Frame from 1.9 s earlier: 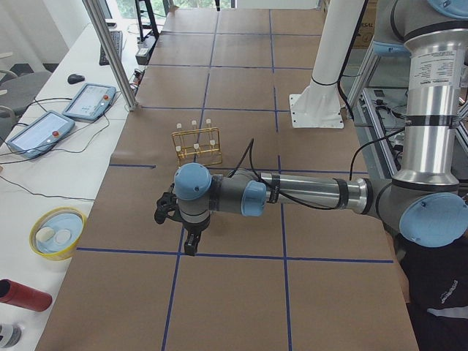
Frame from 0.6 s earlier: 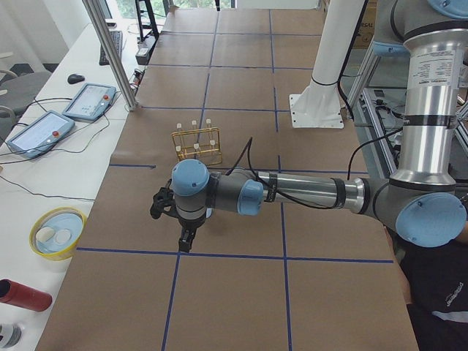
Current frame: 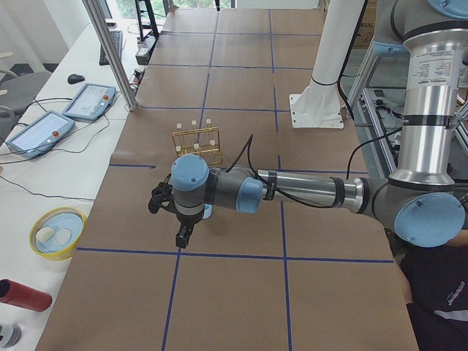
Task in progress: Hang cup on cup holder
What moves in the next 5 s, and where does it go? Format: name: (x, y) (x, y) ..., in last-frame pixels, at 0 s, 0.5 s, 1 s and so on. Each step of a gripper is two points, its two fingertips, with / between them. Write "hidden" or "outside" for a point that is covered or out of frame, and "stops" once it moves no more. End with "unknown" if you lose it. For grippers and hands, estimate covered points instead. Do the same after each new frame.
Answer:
robot's left gripper: (185, 243)/(195, 218) (175, 230)/(184, 205) (176, 204)/(184, 182) (186, 187)/(191, 166) (196, 190)/(197, 170) (201, 199)/(201, 178) (211, 205)/(210, 185) (214, 212)/(212, 193) (215, 213)/(214, 194) stops

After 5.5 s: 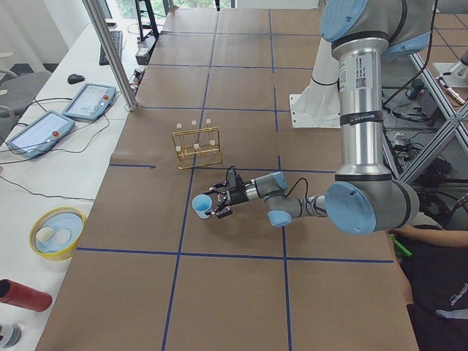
light blue cup: (203, 206) (202, 206) (201, 205) (201, 205) (201, 205) (200, 198) (198, 189) (196, 175) (194, 161) (193, 153) (192, 148)
robot's left gripper: (205, 213)/(204, 195) (200, 213)/(199, 196) (198, 213)/(197, 196) (198, 218)/(197, 200) (198, 217)/(197, 200) (197, 214)/(197, 200) (195, 199)/(196, 186) (195, 183)/(198, 172) (188, 164)/(193, 160) (180, 150)/(186, 157) (176, 144)/(180, 157)

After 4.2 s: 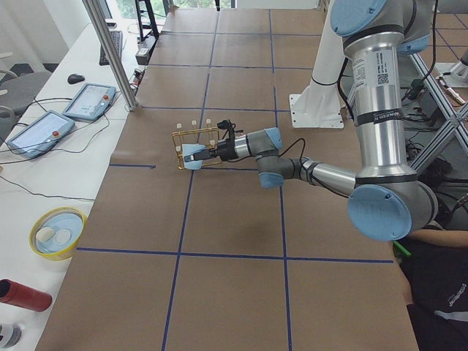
light blue cup: (193, 156) (193, 151) (192, 146) (194, 143) (204, 144) (205, 142) (207, 141) (209, 142) stops
robot's left gripper: (185, 160)/(191, 159) (177, 148)/(182, 157) (177, 140)/(180, 156) (185, 133)/(187, 152) (197, 137)/(199, 155) (200, 136)/(201, 153) (200, 134)/(201, 150) (203, 134)/(203, 149) stops

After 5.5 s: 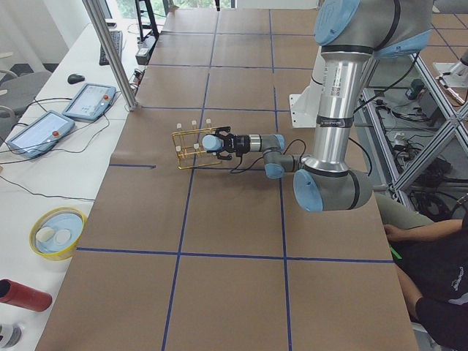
robot's left gripper: (206, 137)/(206, 151) (206, 136)/(206, 151) (207, 133)/(208, 153) (208, 130)/(209, 151) (211, 128)/(211, 151) (212, 123)/(212, 145) (211, 127)/(215, 138) (213, 134)/(221, 130) (218, 129)/(230, 116) (201, 134)/(215, 121) (186, 173)/(200, 156)

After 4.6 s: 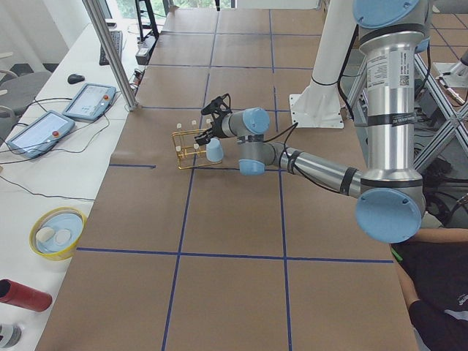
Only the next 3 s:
robot's left gripper: (197, 138)/(212, 125) (183, 179)/(198, 161) (188, 226)/(192, 200) (186, 257)/(195, 230) (189, 266)/(197, 239) (180, 270)/(191, 243) (184, 274)/(194, 247)

